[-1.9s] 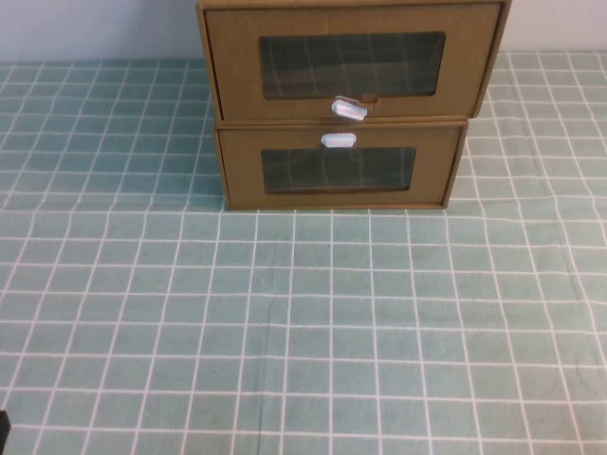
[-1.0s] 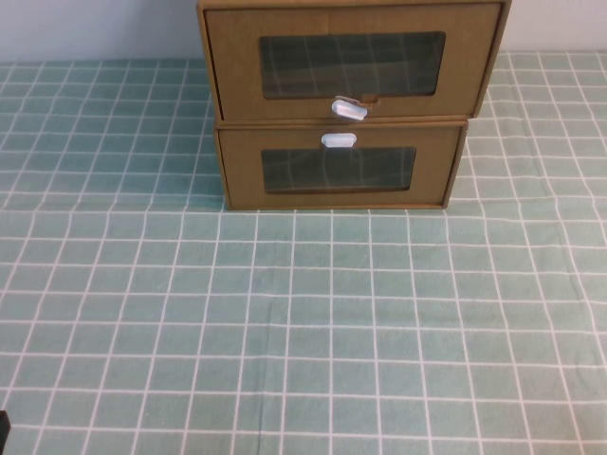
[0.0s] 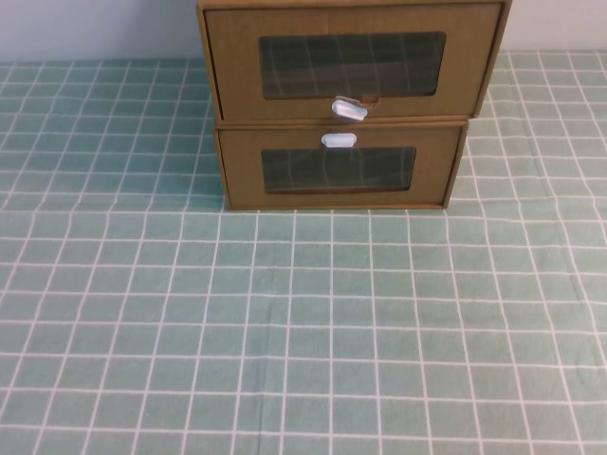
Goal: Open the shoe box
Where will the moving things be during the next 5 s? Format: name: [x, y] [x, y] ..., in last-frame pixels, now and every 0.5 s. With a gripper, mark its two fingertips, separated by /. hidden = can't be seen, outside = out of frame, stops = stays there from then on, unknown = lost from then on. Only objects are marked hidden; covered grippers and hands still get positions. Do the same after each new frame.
brown cardboard shoe box: [353, 62] [353, 62] [353, 62] [353, 62] [353, 62] [353, 62] [353, 62] [344, 63] [339, 66] [343, 67] [350, 67]
left gripper: outside outside outside outside outside outside [391, 13]/[395, 4] [377, 29]/[381, 18] [370, 43]/[376, 30] outside outside
right gripper: outside outside outside outside [432, 261]/[450, 223] [448, 225]/[468, 179] [475, 164]/[500, 105] [450, 189]/[469, 134] [408, 234]/[421, 188] [399, 230]/[414, 184] [365, 199]/[379, 157]

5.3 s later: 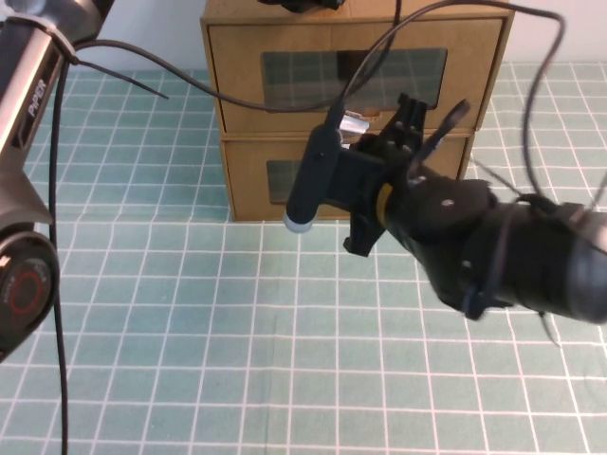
brown cardboard shoe box: [355, 67] [355, 67] [356, 67] [361, 73] [370, 100] [377, 121] [379, 133] [377, 138] stops
left gripper: [337, 7]/[342, 1] [338, 7]/[344, 1] [339, 7]/[345, 1] [344, 9]/[350, 2] [351, 9]/[356, 2] [354, 8]/[359, 2] [353, 8]/[358, 2] [353, 8]/[358, 2] outside outside outside
right gripper: [344, 180]/[358, 141] [342, 137]/[359, 101] [339, 132]/[349, 108] [348, 139]/[356, 129] [351, 197]/[360, 186] [354, 242]/[364, 231] [356, 265]/[365, 254] [340, 282]/[359, 253] outside outside outside

